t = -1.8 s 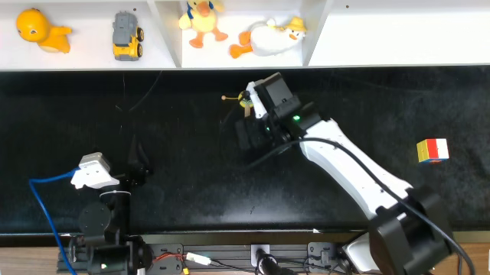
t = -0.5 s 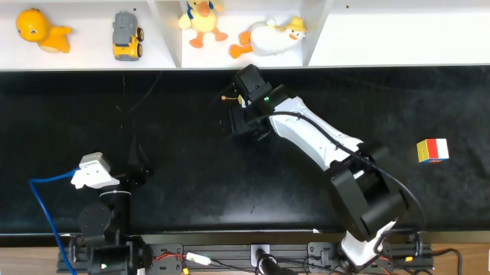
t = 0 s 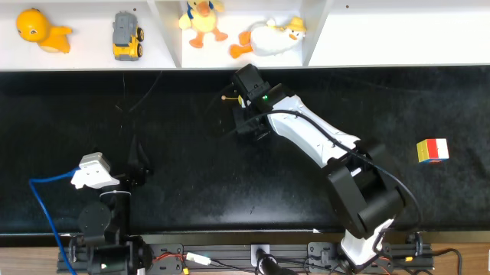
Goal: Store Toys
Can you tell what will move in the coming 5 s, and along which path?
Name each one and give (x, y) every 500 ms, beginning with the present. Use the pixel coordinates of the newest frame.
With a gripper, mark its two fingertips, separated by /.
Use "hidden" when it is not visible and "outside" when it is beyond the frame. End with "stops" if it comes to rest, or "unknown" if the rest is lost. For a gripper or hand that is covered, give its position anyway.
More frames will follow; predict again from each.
yellow rattle drum: (247, 102) (243, 104) (275, 105) (307, 106) (340, 101) (367, 78) (361, 61) (356, 45) (352, 34) (349, 26) (350, 30)
robot's right gripper: (243, 124)/(250, 122) (249, 127)/(249, 127) (257, 137)/(257, 137) (290, 141)/(290, 141) (339, 123)/(339, 123) (355, 104)/(355, 104) (352, 89)/(352, 89) (350, 73)/(350, 73) (347, 56)/(347, 56) (344, 51)/(349, 50) (336, 56)/(358, 52)

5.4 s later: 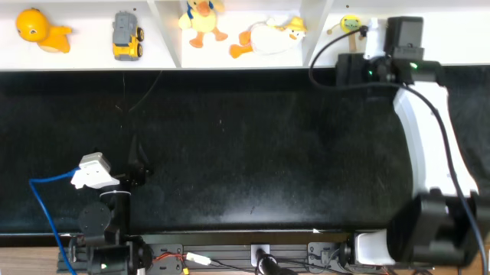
robot's right gripper: (338, 71)/(374, 67) (348, 110)/(392, 112) (355, 131)/(402, 137) (398, 116)/(444, 130) (430, 128)/(471, 146) (417, 137)/(456, 148) (420, 150)/(459, 158) (417, 144)/(455, 151) (409, 145)/(444, 151) (407, 149)/(440, 155) (412, 151)/(436, 155)

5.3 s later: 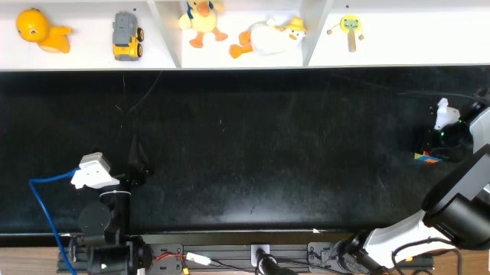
multicolored puzzle cube: (431, 150) (430, 150) (429, 146) (421, 122) (405, 91) (438, 73) (443, 64) (432, 62) (420, 60) (420, 47) (420, 40)
robot's right gripper: (414, 151)/(434, 155) (416, 152)/(431, 155) (416, 152)/(431, 155) (410, 125)/(426, 126) (390, 93)/(408, 91) (427, 81)/(447, 81) (422, 69)/(441, 68) (428, 57)/(448, 56) (410, 56)/(427, 55) (409, 41)/(425, 40) (409, 37)/(425, 35)

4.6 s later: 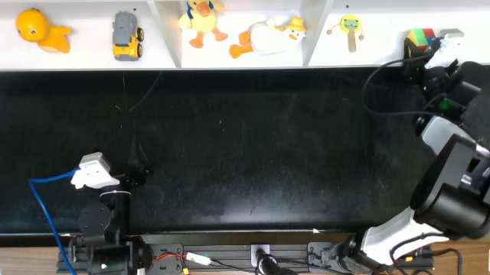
robot's right gripper: (409, 40)/(425, 38) (410, 36)/(426, 34) (398, 38)/(434, 35) (402, 47)/(439, 46) (409, 70)/(455, 72) (367, 96)/(411, 88) (330, 82)/(368, 68) (332, 81)/(370, 76) (329, 92)/(370, 84) (332, 128)/(373, 126) (332, 139)/(372, 137)

